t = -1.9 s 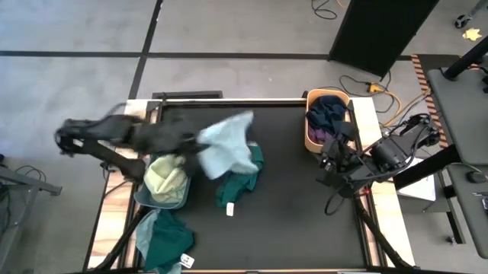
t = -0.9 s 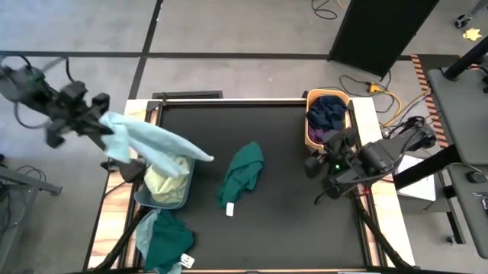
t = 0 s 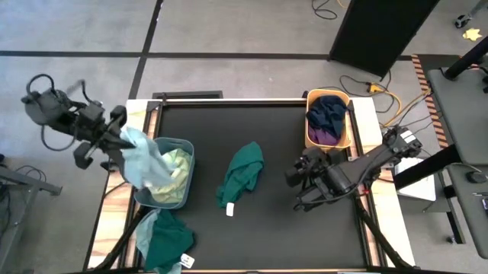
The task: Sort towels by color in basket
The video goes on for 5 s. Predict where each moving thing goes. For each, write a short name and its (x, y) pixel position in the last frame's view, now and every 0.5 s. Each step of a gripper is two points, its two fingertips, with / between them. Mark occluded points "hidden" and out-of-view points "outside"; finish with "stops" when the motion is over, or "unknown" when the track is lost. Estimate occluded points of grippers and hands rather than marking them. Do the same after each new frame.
light blue towel: (145, 162) (151, 167) (158, 174) (167, 183) (172, 184) (169, 183) (169, 180) (169, 175) (168, 176) (166, 178) (166, 181)
left gripper: (136, 145)/(134, 148) (129, 151)/(127, 154) (132, 163)/(130, 166) (150, 186)/(148, 188) (169, 190)/(166, 193) (181, 191)/(179, 193) (183, 183)/(182, 186) (187, 173)/(186, 176) (186, 170)/(185, 175) (185, 163)/(186, 173) (184, 156)/(187, 171)
right gripper: (295, 161)/(291, 176) (296, 164)/(289, 179) (296, 166)/(287, 180) (294, 165)/(285, 180) (292, 164)/(283, 179) (291, 165)/(281, 180) (289, 166)/(280, 181) (288, 167)/(279, 183) (270, 172)/(263, 191) (254, 160)/(247, 187) (247, 155)/(240, 185)

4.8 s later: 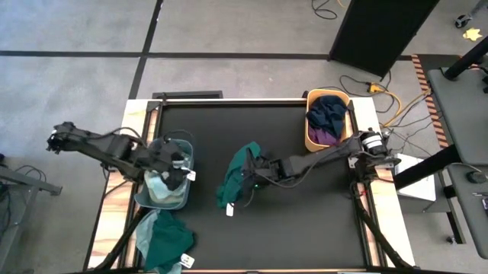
dark green towel: (240, 174) (240, 174) (240, 174) (247, 168) (263, 153) (290, 148) (316, 142) (329, 136) (331, 133) stops
left gripper: (185, 157)/(189, 171) (183, 156)/(185, 172) (181, 155)/(181, 172) (179, 149)/(179, 165) (176, 135)/(181, 146) (183, 138)/(188, 148) (190, 140)/(195, 151) (195, 138)/(202, 146) (195, 124)/(203, 132) (203, 112)/(211, 122) (211, 114)/(218, 126)
right gripper: (248, 152)/(240, 186) (245, 160)/(240, 183) (241, 167)/(239, 179) (245, 167)/(244, 172) (258, 155)/(258, 159) (284, 146)/(284, 150) (309, 138)/(310, 141) (321, 130)/(323, 133) (321, 125)/(323, 128) (320, 121)/(323, 125) (318, 115)/(321, 123)

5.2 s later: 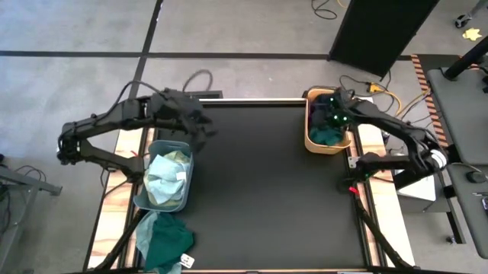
dark green towel: (169, 241) (169, 241) (169, 242) (168, 247) (190, 246) (254, 182) (263, 173) (255, 177) (251, 175) (258, 157) (307, 110)
left gripper: (211, 120)/(217, 132) (192, 198)/(184, 210) (183, 239)/(167, 247) (178, 250)/(172, 253) (201, 243)/(198, 245) (254, 178)/(252, 181) (251, 165)/(248, 180) (230, 157)/(230, 174) (209, 150)/(209, 167) (197, 148)/(200, 162) (195, 146)/(200, 159)
right gripper: (316, 110)/(320, 123) (335, 103)/(335, 116) (320, 104)/(319, 119) (301, 109)/(296, 124) (294, 112)/(289, 127) (285, 133)/(288, 149) (283, 156)/(286, 175) (263, 167)/(267, 186) (258, 170)/(260, 180) (267, 153)/(268, 157) (313, 112)/(313, 116)

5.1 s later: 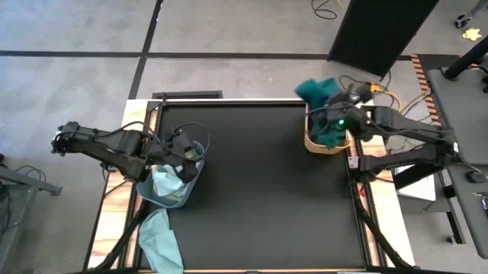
dark green towel: (322, 97) (335, 122) (327, 123) (321, 123) (326, 123) stops
left gripper: (195, 145)/(200, 159) (195, 146)/(200, 160) (196, 149)/(202, 162) (196, 149)/(202, 162) (191, 158)/(194, 172) (181, 178)/(182, 191) (178, 182)/(181, 196) (177, 183)/(180, 197) (174, 191)/(173, 205) (169, 213)/(159, 226) (166, 241)/(149, 250)
right gripper: (326, 103)/(326, 107) (327, 108)/(329, 111) (318, 107)/(320, 110) (311, 109)/(313, 112) (318, 108)/(320, 111) (317, 105)/(319, 109) (316, 102)/(319, 107) (316, 103)/(319, 108) (315, 109)/(318, 115) (317, 101)/(320, 110) (321, 81)/(323, 95)

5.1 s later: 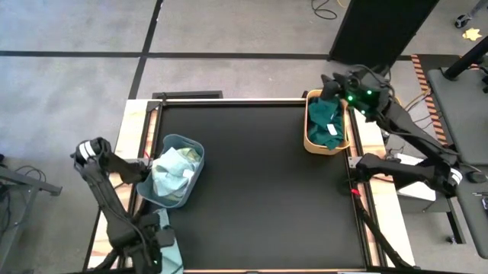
light blue towel: (160, 244) (161, 243) (167, 245) (177, 219) (173, 186) (167, 187) (168, 183) (170, 177) stops
left gripper: (165, 248)/(146, 256) (165, 246)/(153, 251) (166, 245)/(162, 248) (171, 218)/(168, 221) (171, 187)/(167, 190) (173, 179)/(171, 182) (179, 166)/(178, 169) (185, 162)/(184, 166) (184, 158)/(183, 164) (185, 153)/(185, 165) (192, 148)/(194, 158)
right gripper: (322, 75)/(323, 91) (321, 77)/(319, 87) (320, 79)/(312, 85) (317, 81)/(309, 88) (316, 83)/(308, 89) (312, 85)/(304, 91) (308, 87)/(300, 92) (308, 87)/(300, 93) (309, 87)/(300, 93) (305, 91)/(298, 98) (294, 132)/(290, 139)

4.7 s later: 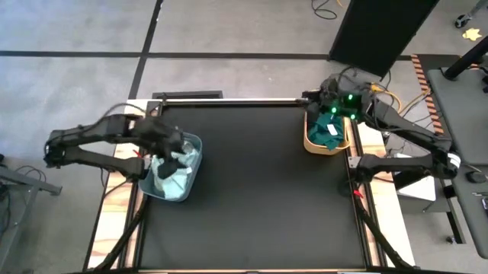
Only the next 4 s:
left gripper: (186, 152)/(186, 167) (195, 146)/(198, 153) (194, 148)/(195, 156) (191, 150)/(189, 159) (189, 158)/(188, 166) (191, 157)/(191, 164) stops
right gripper: (303, 94)/(297, 101) (289, 151)/(287, 158) (304, 158)/(305, 164) (319, 163)/(322, 168) (313, 167)/(318, 171) stops

